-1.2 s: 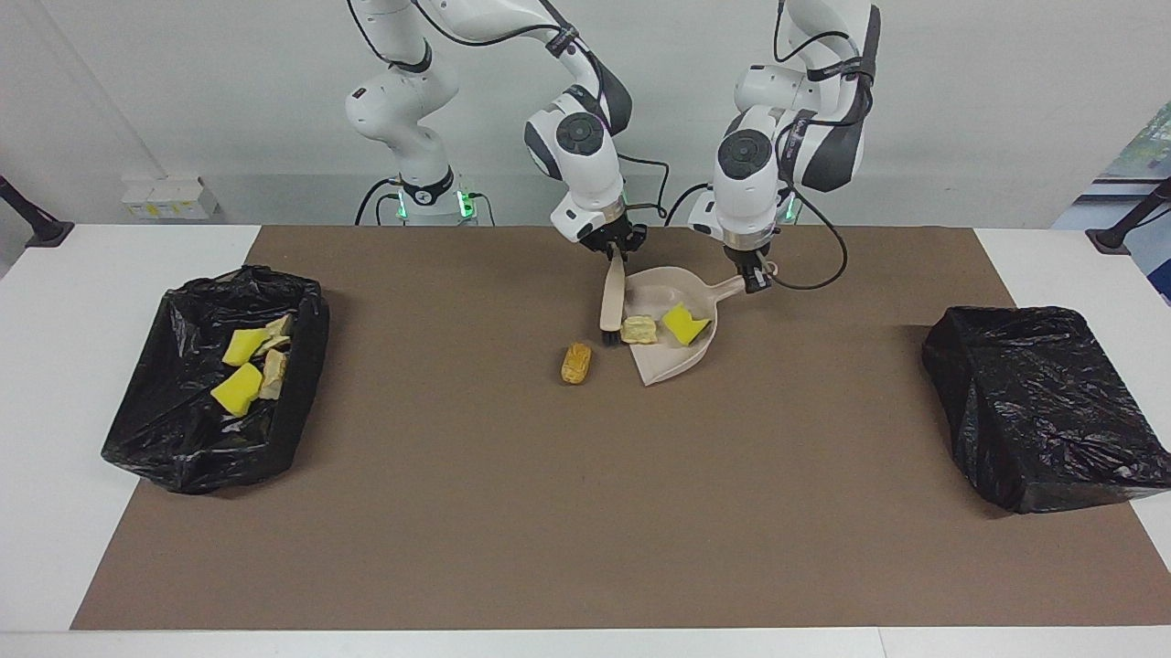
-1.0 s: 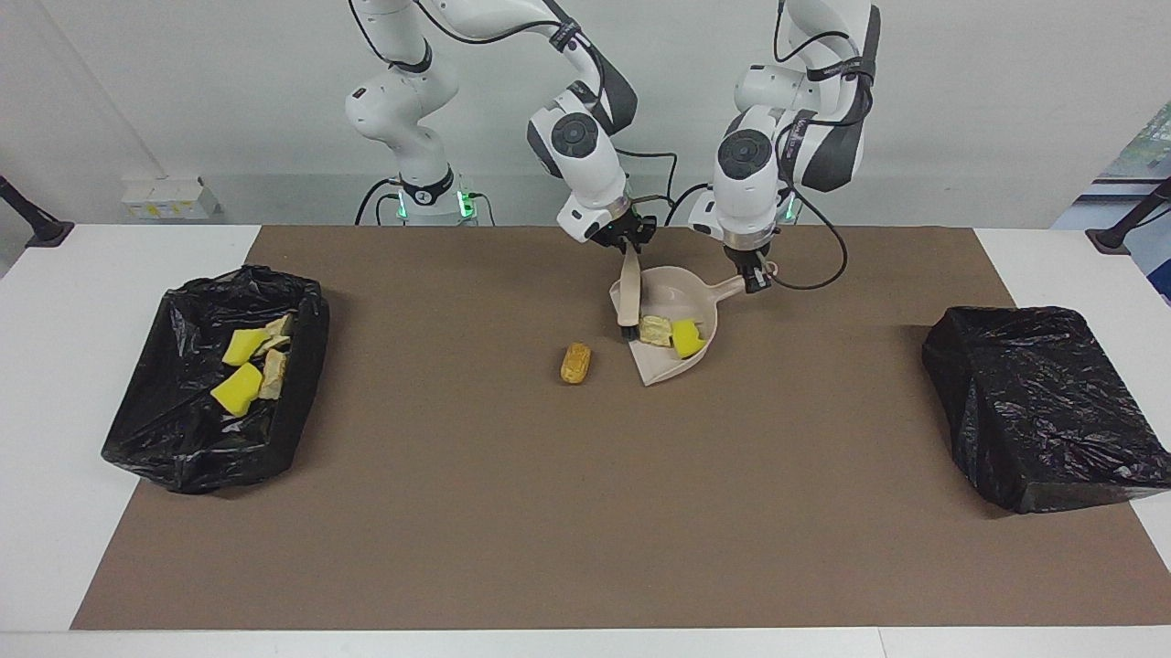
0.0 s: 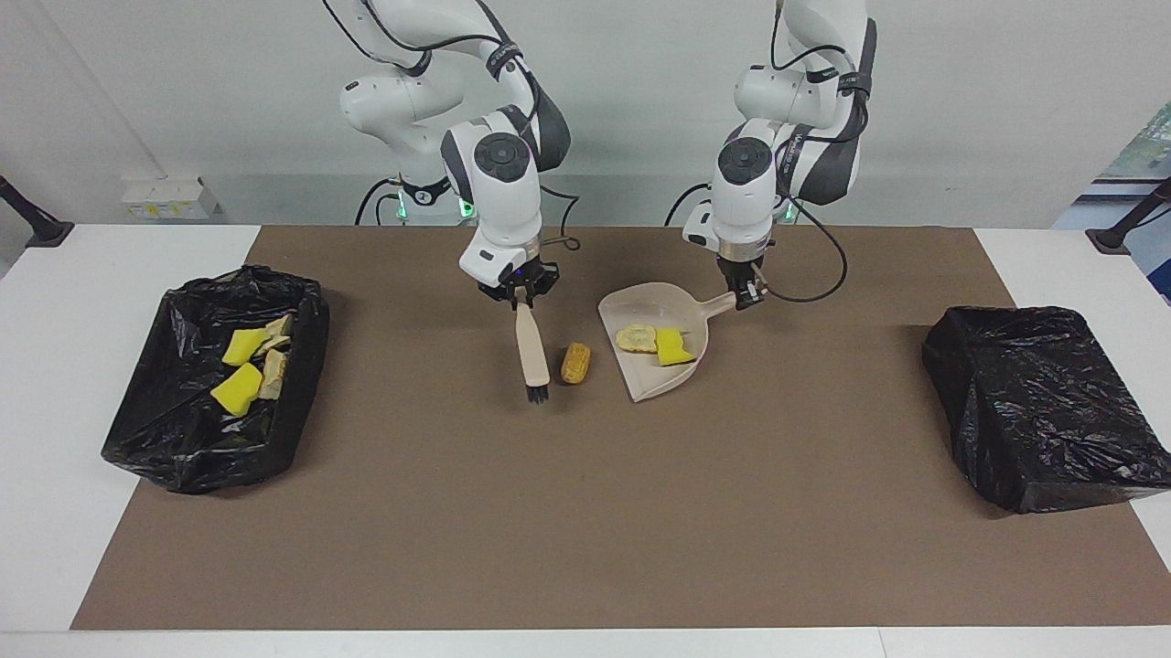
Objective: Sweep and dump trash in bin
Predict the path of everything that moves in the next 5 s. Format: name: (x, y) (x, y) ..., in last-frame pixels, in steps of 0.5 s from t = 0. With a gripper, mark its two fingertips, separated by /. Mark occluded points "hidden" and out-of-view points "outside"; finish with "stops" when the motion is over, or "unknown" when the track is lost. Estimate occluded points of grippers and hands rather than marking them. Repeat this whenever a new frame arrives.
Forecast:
beige hand brush: (529, 345) (586, 332) (611, 324) (597, 324) (571, 310) (603, 275) (628, 263) (618, 260) stops
beige dustpan: (659, 336) (659, 336) (659, 336) (675, 337) (754, 342) (918, 354) (1082, 363) (1117, 366) (1129, 354) (1104, 337) (982, 354)
yellow sponge piece: (673, 347) (680, 346) (669, 348) (679, 350) (757, 357) (926, 367) (1090, 373) (1110, 378) (1051, 391) (1064, 394) (1069, 395)
pale food scrap: (637, 338) (652, 333) (660, 319) (681, 313) (758, 318) (910, 329) (1062, 337) (1089, 340) (1033, 342) (1014, 339) (1006, 338)
orange-brown nugget: (576, 364) (615, 344) (635, 323) (655, 313) (731, 317) (881, 330) (1027, 339) (1056, 344) (1001, 349) stops
robot's left gripper: (733, 296)/(741, 308) (733, 296)/(740, 309) (733, 296)/(740, 309) (746, 301)/(752, 314) (843, 307)/(851, 321) (1014, 304)/(1030, 317) outside outside outside outside (1088, 286)/(1105, 302)
robot's right gripper: (517, 307)/(530, 305) (558, 305)/(570, 301) (594, 289)/(605, 284) (574, 293)/(585, 288) (554, 273)/(566, 269) (593, 231)/(605, 230) (616, 235)/(628, 234) (605, 238)/(630, 236) (562, 237)/(610, 231) (481, 256)/(535, 246) (323, 278)/(385, 271)

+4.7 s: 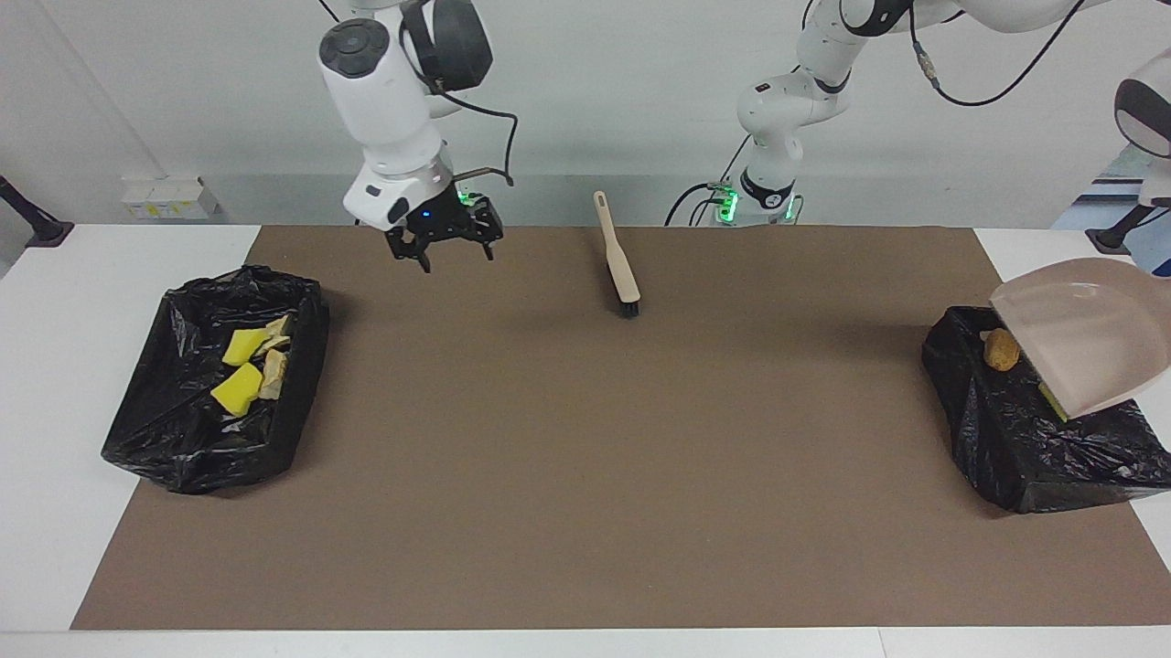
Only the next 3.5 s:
beige dustpan: (1094, 331) (906, 370) (728, 393) (659, 399) (642, 402) stops
robot's left gripper: outside (991, 296)/(1007, 310) (759, 304)/(776, 311) (643, 310)/(660, 311) (624, 322)/(643, 322) (627, 318)/(675, 315) (745, 325)/(794, 323) (861, 278)/(914, 286)
robot's right gripper: (429, 269)/(486, 257) (282, 278)/(347, 273) (233, 264)/(300, 263) (247, 263)/(312, 266) (258, 263)/(324, 264) (264, 245)/(325, 248) (268, 245)/(329, 250) (262, 253)/(324, 257)

